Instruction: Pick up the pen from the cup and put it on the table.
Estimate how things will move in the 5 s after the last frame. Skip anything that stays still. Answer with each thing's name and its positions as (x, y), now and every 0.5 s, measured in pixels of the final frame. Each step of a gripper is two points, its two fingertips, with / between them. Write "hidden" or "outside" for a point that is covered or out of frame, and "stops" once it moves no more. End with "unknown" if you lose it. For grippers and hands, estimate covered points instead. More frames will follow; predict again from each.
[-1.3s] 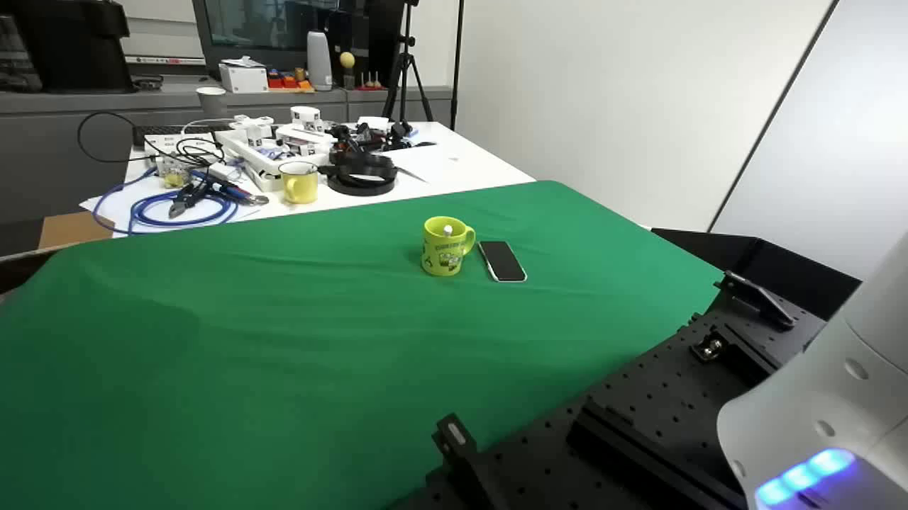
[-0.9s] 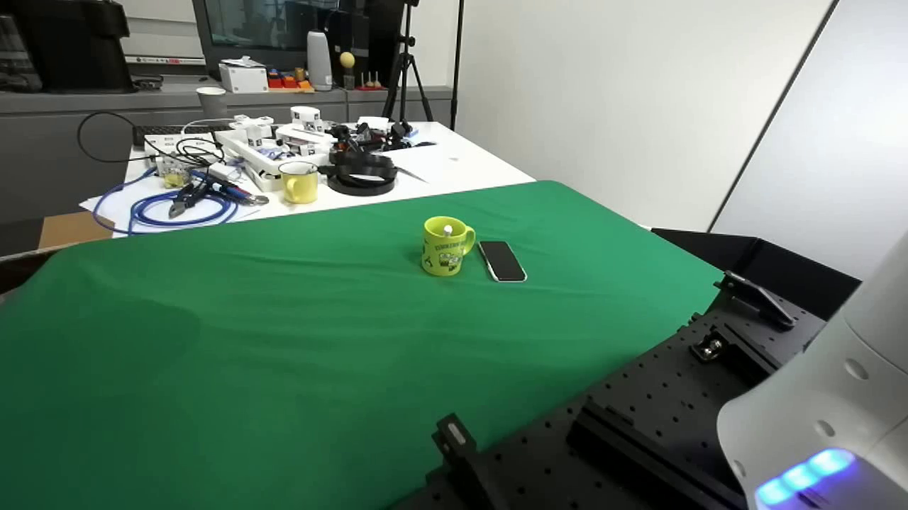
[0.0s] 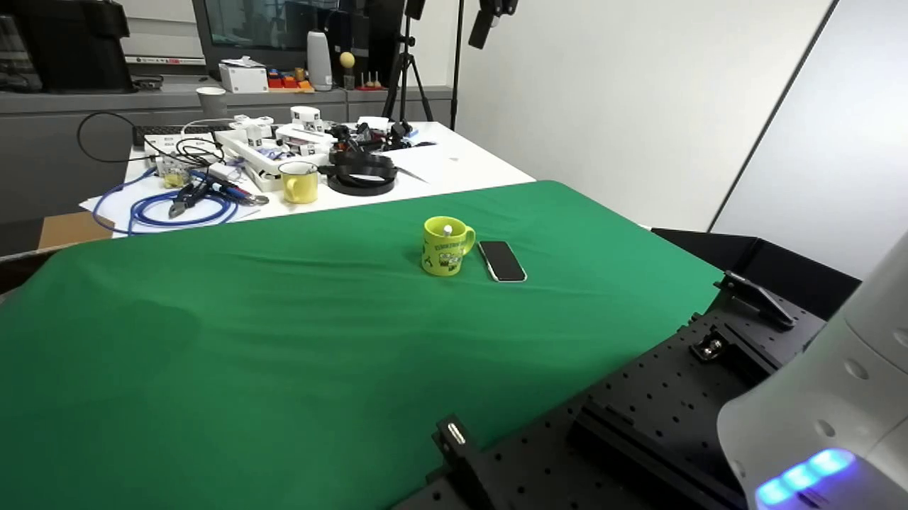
gripper: (471, 44)/(413, 17) (514, 75)/(467, 49) (495, 74)/(453, 42) (465, 131)/(428, 100) (462, 180)/(426, 151) (478, 209)/(441, 181) (489, 216)/(454, 186) (490, 217)/(455, 187) (490, 219)/(454, 189) (473, 214)/(444, 183) (461, 223)/(436, 196)

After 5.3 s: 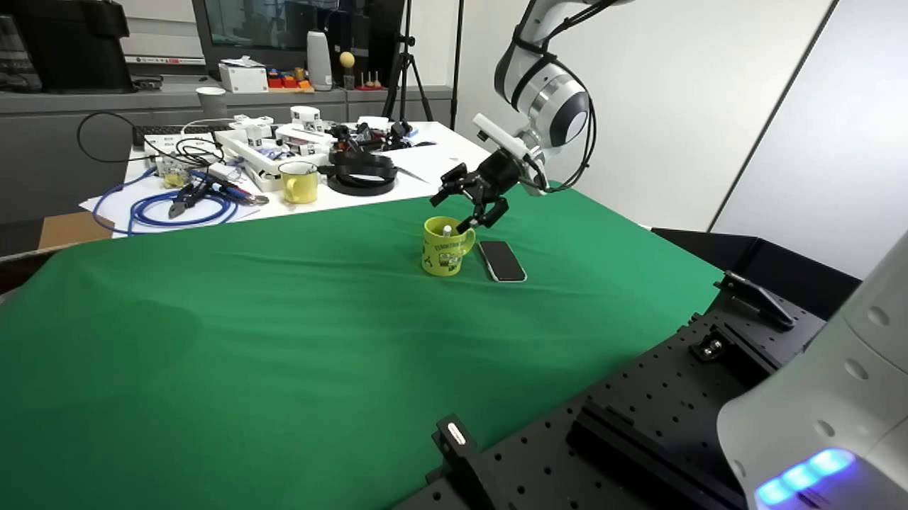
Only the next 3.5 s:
white marker pen: (445, 245) (445, 245) (438, 241) (428, 233) (417, 224) (420, 243) (428, 273) (430, 291)
gripper: (458, 231)/(434, 206) (447, 237)/(432, 221) (437, 232)/(432, 227) (428, 220)/(423, 215) (410, 204)/(404, 199) (417, 253)/(408, 247) (428, 287)/(419, 283) (433, 306)/(424, 302)

